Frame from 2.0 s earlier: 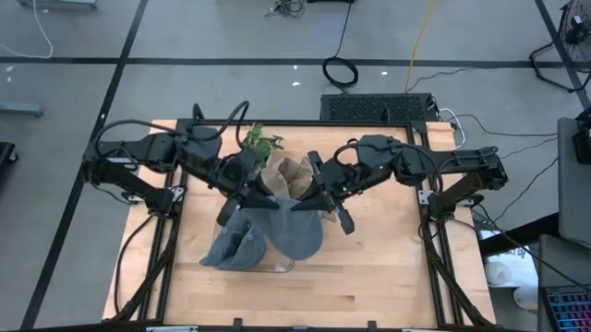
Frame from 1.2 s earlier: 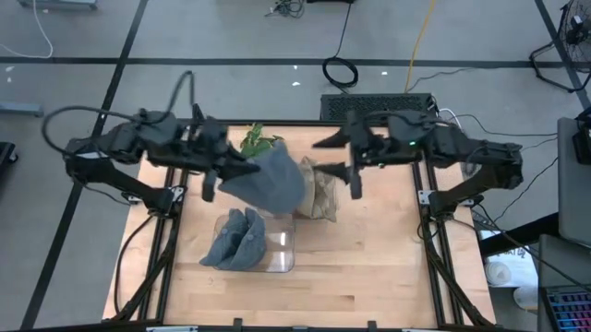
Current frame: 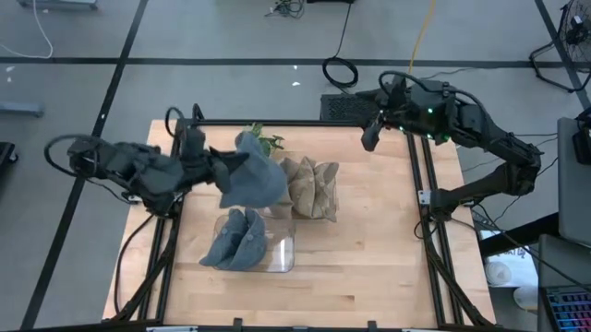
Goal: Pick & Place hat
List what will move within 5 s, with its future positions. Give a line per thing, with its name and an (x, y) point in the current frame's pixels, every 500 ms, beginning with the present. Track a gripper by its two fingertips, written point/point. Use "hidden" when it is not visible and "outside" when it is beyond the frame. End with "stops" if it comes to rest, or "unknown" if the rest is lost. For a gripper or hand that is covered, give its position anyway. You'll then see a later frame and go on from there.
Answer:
blue-gray cap: (253, 175) (265, 205) (264, 222) (260, 235) (256, 236) (258, 238) (257, 239) (255, 240) (253, 241) stops
robot's left gripper: (248, 151)/(248, 152) (265, 186)/(266, 186) (280, 214)/(281, 215) (271, 226)/(272, 226) (275, 231)/(276, 231) (268, 235)/(269, 235) (264, 223)/(273, 223) (292, 219)/(303, 223) (295, 233)/(297, 233) (265, 243)/(265, 243) (242, 241)/(242, 241)
robot's right gripper: (346, 113)/(355, 96) (342, 118)/(352, 102) (341, 119)/(351, 103) (341, 121)/(350, 105) stops

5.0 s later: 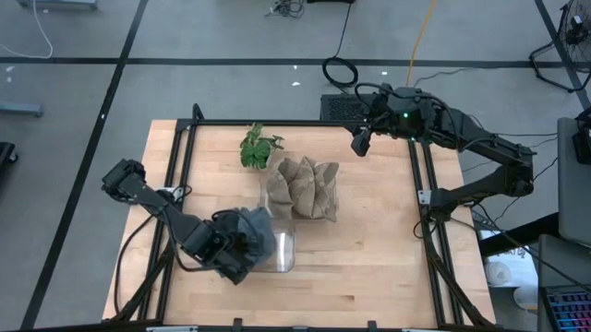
robot's left gripper: (243, 242)/(243, 242) (240, 236)/(241, 236) (237, 191)/(241, 194) (199, 150)/(202, 154) (203, 163)/(204, 169) (214, 173)/(214, 178) (221, 176)/(221, 180) (230, 184)/(230, 188) (229, 186)/(228, 190) (232, 188)/(231, 192) (232, 184)/(231, 187)
robot's right gripper: (340, 123)/(348, 107) (334, 135)/(342, 119) (331, 125)/(340, 111) (335, 145)/(338, 131) (343, 167)/(346, 152) (352, 189)/(351, 174) (357, 196)/(355, 182) (363, 187)/(364, 173) (371, 190)/(372, 176) (376, 183)/(381, 171) (378, 174)/(387, 164)

